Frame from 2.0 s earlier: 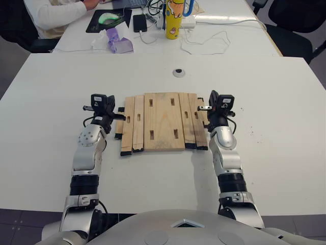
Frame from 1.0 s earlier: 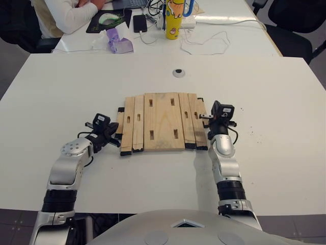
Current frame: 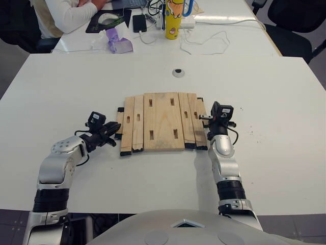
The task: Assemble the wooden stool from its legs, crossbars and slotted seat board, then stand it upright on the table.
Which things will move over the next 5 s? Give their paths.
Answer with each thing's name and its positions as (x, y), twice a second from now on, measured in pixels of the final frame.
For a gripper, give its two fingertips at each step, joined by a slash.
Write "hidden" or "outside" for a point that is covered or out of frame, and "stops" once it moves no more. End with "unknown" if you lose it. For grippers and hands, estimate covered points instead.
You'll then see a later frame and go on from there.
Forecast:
short wooden crossbar: (120, 123) (119, 123) (118, 123) (118, 123) (117, 122) (113, 121) (113, 98) (146, 87) (161, 86) (170, 86) (179, 86)
left gripper: (117, 122)/(121, 124) (112, 121)/(116, 122) (109, 119)/(115, 122) (111, 121)/(120, 126) (110, 125)/(120, 130) (105, 125)/(113, 129) (103, 106)/(111, 110) (134, 96)/(141, 103) (140, 96)/(147, 105) (138, 99)/(146, 108) (136, 102)/(145, 111)
right gripper: (215, 102)/(218, 104) (215, 102)/(217, 104) (214, 103)/(217, 105) (215, 105)/(217, 107) (215, 105)/(217, 107) (215, 105)/(217, 107) (215, 100)/(217, 102) (180, 81)/(184, 83) (177, 75)/(182, 75) (184, 73)/(189, 71) (192, 70)/(197, 66)

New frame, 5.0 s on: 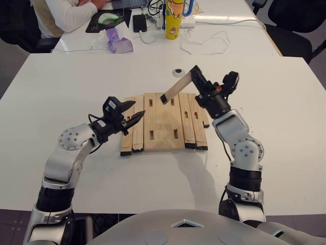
short wooden crossbar: (179, 86) (186, 92) (193, 97) (200, 100) (203, 99) (200, 100) (203, 102) (203, 102) (204, 104) (211, 109) (212, 110)
short wooden crossbar: (203, 112) (203, 112) (203, 112) (205, 112) (210, 112) hidden (214, 111) (214, 111) (215, 111) stops
slotted wooden leg: (187, 120) (187, 120) (187, 120) (189, 120) (194, 119) (198, 119) (201, 120) (201, 120) (203, 122) (209, 128) (210, 128)
slotted wooden leg: (197, 121) (197, 121) (197, 121) (199, 121) (204, 120) (208, 119) (212, 119) (212, 119) (213, 119) stops
left gripper: (136, 102)/(145, 111) (126, 101)/(133, 105) (116, 100)/(120, 100) (111, 98)/(114, 96) (113, 95)/(116, 93) (113, 93)/(116, 90) (111, 91)/(114, 89) (110, 90)/(113, 88) (109, 90)/(111, 87) (106, 89)/(109, 87) (105, 90)/(108, 87)
right gripper: (192, 70)/(197, 66) (196, 77)/(201, 72) (200, 84)/(205, 79) (205, 87)/(210, 83) (207, 87)/(212, 83) (199, 87)/(204, 86) (203, 90)/(208, 89) outside outside (198, 63)/(201, 66) (221, 28)/(226, 28)

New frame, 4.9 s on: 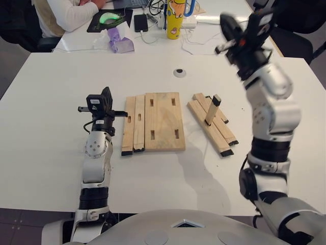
short wooden crossbar: (212, 110) (211, 110) (210, 110) (210, 97) (208, 64) (195, 57) (183, 68) (180, 73) (177, 75) (165, 76) (139, 72)
slotted wooden leg: (210, 128) (209, 128) (208, 128) (205, 116) (196, 86) (181, 76) (170, 84) (166, 88) (162, 88) (149, 89) (125, 87)
left gripper: (105, 89)/(108, 87) (105, 91)/(107, 89) (104, 92)/(107, 90) (105, 92)/(108, 89) (107, 90)/(109, 87) (129, 84)/(133, 81) (144, 76)/(148, 72) (142, 74)/(146, 70) (139, 75)/(142, 71) (127, 76)/(131, 71) (104, 77)/(106, 72)
right gripper: (221, 14)/(226, 16) (221, 84)/(226, 77) (213, 120)/(218, 108) (201, 95)/(208, 86) (203, 56)/(211, 49) (189, 50)/(194, 43) (175, 63)/(178, 57) (171, 68)/(174, 62) (170, 71)/(173, 64) (174, 80)/(177, 73) (184, 96)/(186, 91)

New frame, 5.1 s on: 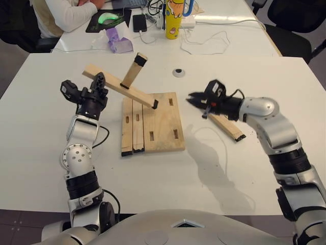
short wooden crossbar: (134, 71) (128, 70) (126, 71) (126, 72) (124, 67) (140, 73) (152, 79) (151, 83) (150, 79) (153, 79) (157, 83)
slotted wooden leg: (120, 86) (115, 86) (114, 87) (114, 88) (113, 84) (122, 83) (129, 83) (128, 85) (125, 81) (129, 81) (132, 82)
slotted wooden seat board: (162, 122) (162, 122) (162, 122) (163, 122) (168, 109) (169, 105) stops
left gripper: (99, 77)/(101, 72) (94, 78)/(96, 72) (92, 79)/(94, 74) (93, 80)/(95, 76) (90, 77)/(92, 72) (102, 73)/(107, 68) (110, 71)/(120, 66) (108, 76)/(118, 71) (105, 70)/(115, 65) (110, 70)/(120, 65) (115, 70)/(126, 66)
right gripper: (186, 100)/(188, 94) (181, 139)/(182, 132) (177, 149)/(177, 137) (175, 148)/(175, 136) (173, 135)/(176, 125) (171, 130)/(175, 121) stops

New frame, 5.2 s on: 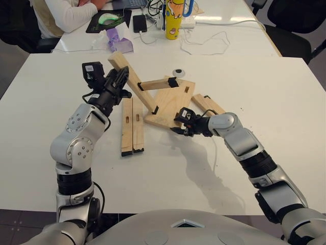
short wooden crossbar: (158, 84) (163, 89) (168, 94) stops
slotted wooden leg: (133, 82) (137, 83) stops
slotted wooden leg: (127, 126) (127, 126) (127, 126) (126, 126) (126, 126) (126, 126) (127, 126) (119, 114) (119, 110) (122, 108) (122, 108)
left gripper: (117, 69)/(128, 66) (123, 71)/(134, 69) (129, 73)/(141, 72) (109, 60)/(121, 58) (68, 32)/(80, 28) (129, 131)/(136, 135) (122, 148)/(128, 154) (116, 137)/(122, 143) (108, 122)/(117, 125) (103, 113)/(116, 112) (106, 120)/(122, 122)
right gripper: (170, 129)/(174, 119) (168, 126)/(172, 117) (167, 123)/(171, 114) (174, 124)/(178, 115) (186, 119)/(191, 110) (187, 117)/(192, 109) (187, 117)/(192, 109) (185, 120)/(189, 111) (184, 121)/(188, 113) stops

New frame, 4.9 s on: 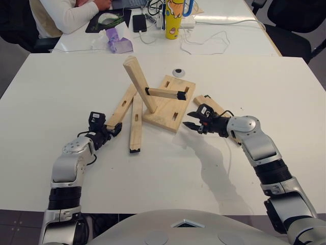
slotted wooden leg: (122, 108) (122, 108) (118, 70) (114, 31) (118, 1) (151, 8) (173, 17) (173, 24) (188, 26) (208, 24) (209, 27)
left gripper: (105, 120)/(122, 122) (109, 120)/(122, 122) (103, 79)/(120, 83) (96, 37)/(119, 43) (97, 6)/(123, 15) (125, 19)/(148, 33) (141, 38)/(160, 52) (138, 45)/(157, 60) (111, 41)/(132, 51) (93, 44)/(112, 45) (126, 62)/(142, 63)
right gripper: (182, 122)/(187, 114) (182, 122)/(186, 114) (183, 79)/(190, 73) (185, 35)/(194, 33) (187, 0)/(198, 0) (190, 0)/(202, 0) (192, 0)/(208, 0) (195, 0)/(212, 0) (212, 0)/(229, 0) (237, 0)/(251, 0) (238, 0)/(253, 0)

